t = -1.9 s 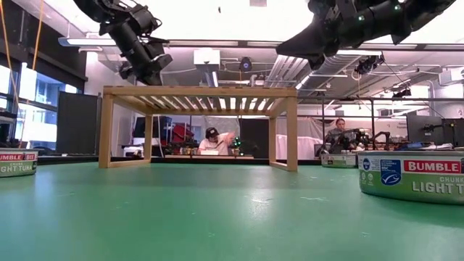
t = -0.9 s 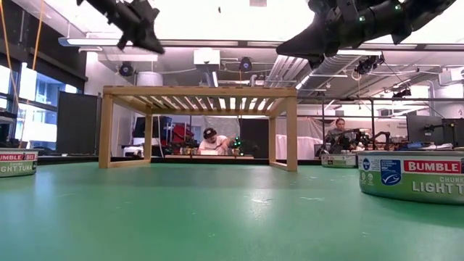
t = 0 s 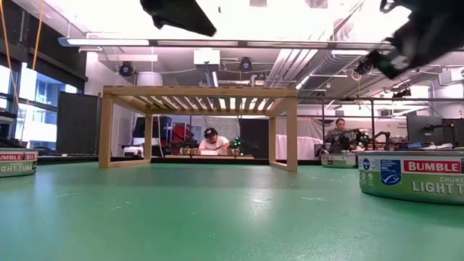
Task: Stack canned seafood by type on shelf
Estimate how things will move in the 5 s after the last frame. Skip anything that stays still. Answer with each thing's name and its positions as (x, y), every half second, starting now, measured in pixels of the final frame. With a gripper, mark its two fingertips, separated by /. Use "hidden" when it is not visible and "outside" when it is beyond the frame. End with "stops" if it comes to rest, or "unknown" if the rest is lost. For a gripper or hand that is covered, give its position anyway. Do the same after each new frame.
green Bumble Bee tuna can: (428, 177) (428, 177) (414, 177) (383, 176) (354, 174) (330, 167) (334, 170) (330, 175) (310, 173) stops
robot's left gripper: (221, 37)/(221, 37) (273, 83)/(273, 83) (292, 139)/(292, 139) (306, 167)/(306, 167) (304, 169)/(304, 169) (264, 156)/(264, 156) (261, 157)/(261, 157) (261, 157)/(261, 157) (256, 161)/(256, 161) (259, 165)/(259, 165) (264, 177)/(264, 177)
robot's right gripper: (424, 59)/(415, 65) outside outside/(426, 194) (405, 192)/(369, 186) (371, 188)/(340, 187) (354, 180)/(333, 180) (367, 174)/(341, 176) (375, 194)/(339, 193) (355, 161)/(333, 159) (329, 177)/(312, 174) (312, 173)/(298, 174)

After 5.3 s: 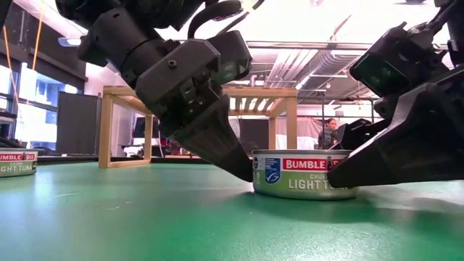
green Bumble Bee tuna can: (305, 174) (294, 172) (290, 169) (280, 172) (273, 172) (284, 173) (288, 173) (285, 173) (275, 173) (283, 141) (281, 75)
robot's left gripper: (263, 177)/(263, 177) (244, 162)/(244, 162) (222, 135)/(222, 135) (218, 137)/(218, 137) (202, 144)/(202, 144) (233, 175)/(233, 175) (232, 177)/(232, 177) (239, 180)/(239, 180) (239, 188)/(239, 188) (192, 183)/(192, 183) (180, 152)/(180, 152)
robot's right gripper: (302, 169)/(290, 171) (302, 170)/(298, 173) (329, 165)/(316, 168) (321, 177)/(295, 186) (301, 144)/(279, 151) (294, 144)/(272, 147) (359, 176)/(326, 167) (284, 177)/(282, 170) (274, 179)/(273, 173) (294, 180)/(288, 177) (287, 23)/(286, 51)

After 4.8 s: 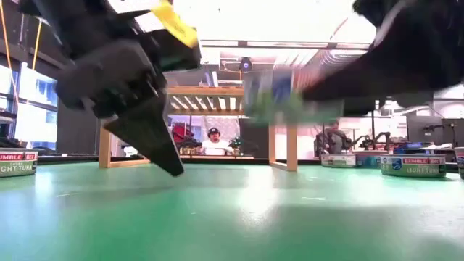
green Bumble Bee tuna can: (292, 97) (265, 42) hidden hidden hidden hidden hidden hidden hidden hidden hidden
robot's left gripper: (179, 170)/(179, 170) (187, 134)/(187, 134) (191, 128)/(191, 128) (188, 126)/(188, 126) (188, 127)/(188, 127) (188, 127)/(188, 127) (187, 127)/(187, 127) (187, 127)/(187, 127) (190, 123)/(190, 123) (250, 42)/(250, 42) (250, 72)/(250, 72)
robot's right gripper: (299, 94)/(291, 113) (260, 39)/(270, 51) (252, 85)/(265, 91) (254, 99)/(268, 105) (257, 100)/(270, 104) (258, 99)/(271, 105) (257, 96)/(271, 103) (257, 96)/(271, 102) (258, 99)/(271, 102) (258, 98)/(269, 102) (255, 94)/(266, 100)

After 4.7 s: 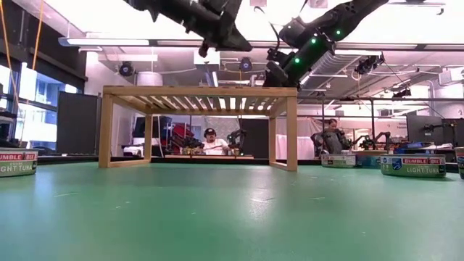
robot's left gripper: (250, 52)/(250, 52) (259, 79)/(259, 79) (254, 100)/(254, 100) (251, 104)/(251, 104) (260, 98)/(260, 98) (266, 93)/(266, 93) (249, 52)/(249, 52) (203, 28)/(203, 28) (93, 19)/(93, 19) (12, 55)/(12, 55) outside
robot's right gripper: (258, 98)/(269, 102) (255, 94)/(266, 99) (255, 95)/(266, 101) (266, 94)/(279, 98) (283, 54)/(297, 61) (282, 52)/(294, 59) (283, 72)/(292, 77) (312, 42)/(311, 58) (338, 37)/(330, 66) (342, 58)/(339, 93) (346, 68)/(343, 103)

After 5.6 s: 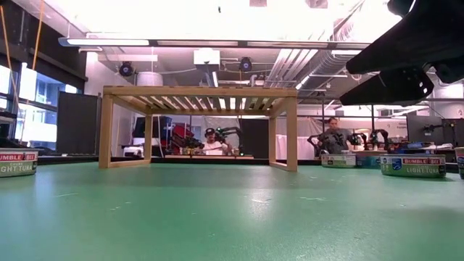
blue can with red stripes: hidden hidden hidden hidden hidden (250, 163) (254, 163) (258, 160) (246, 115) (205, 33) (194, 66)
robot's left gripper: outside outside outside outside (196, 141)/(196, 141) (190, 132)/(190, 132) (225, 172)/(225, 172) (222, 171)/(222, 171) (146, 123)/(146, 123) (103, 62)/(103, 62) (97, 47)/(97, 47)
robot's right gripper: (348, 68)/(342, 101) (348, 66)/(341, 100) (347, 67)/(340, 99) (347, 67)/(340, 99) (346, 66)/(340, 98) (338, 132)/(324, 137) (263, 172)/(263, 171) (254, 170)/(254, 173) (262, 128)/(261, 145) (197, 33)/(210, 54) (187, 67)/(203, 77)

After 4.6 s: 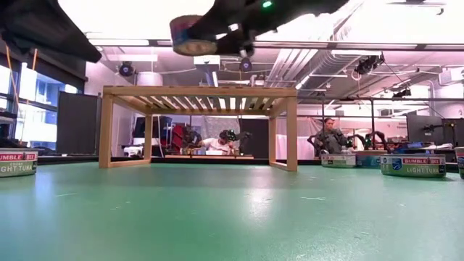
blue can with red stripes: (194, 36) (194, 74) hidden hidden hidden hidden hidden hidden hidden hidden hidden
robot's left gripper: (100, 56)/(100, 56) (97, 46)/(97, 46) (98, 45)/(98, 45) (111, 39)/(111, 39) (160, 22)/(160, 22) (188, 57)/(188, 57) (196, 67)/(196, 67) (193, 92)/(193, 92) (195, 93)/(195, 93) (191, 86)/(191, 86) (163, 84)/(163, 84)
robot's right gripper: (190, 35)/(204, 52) (186, 75)/(201, 84) (180, 96)/(196, 104) (181, 98)/(198, 105) (190, 91)/(206, 99) (224, 63)/(236, 67) (263, 60)/(269, 65) (290, 52)/(298, 67) (292, 44)/(300, 61) (296, 40)/(302, 58) (296, 38)/(302, 57)

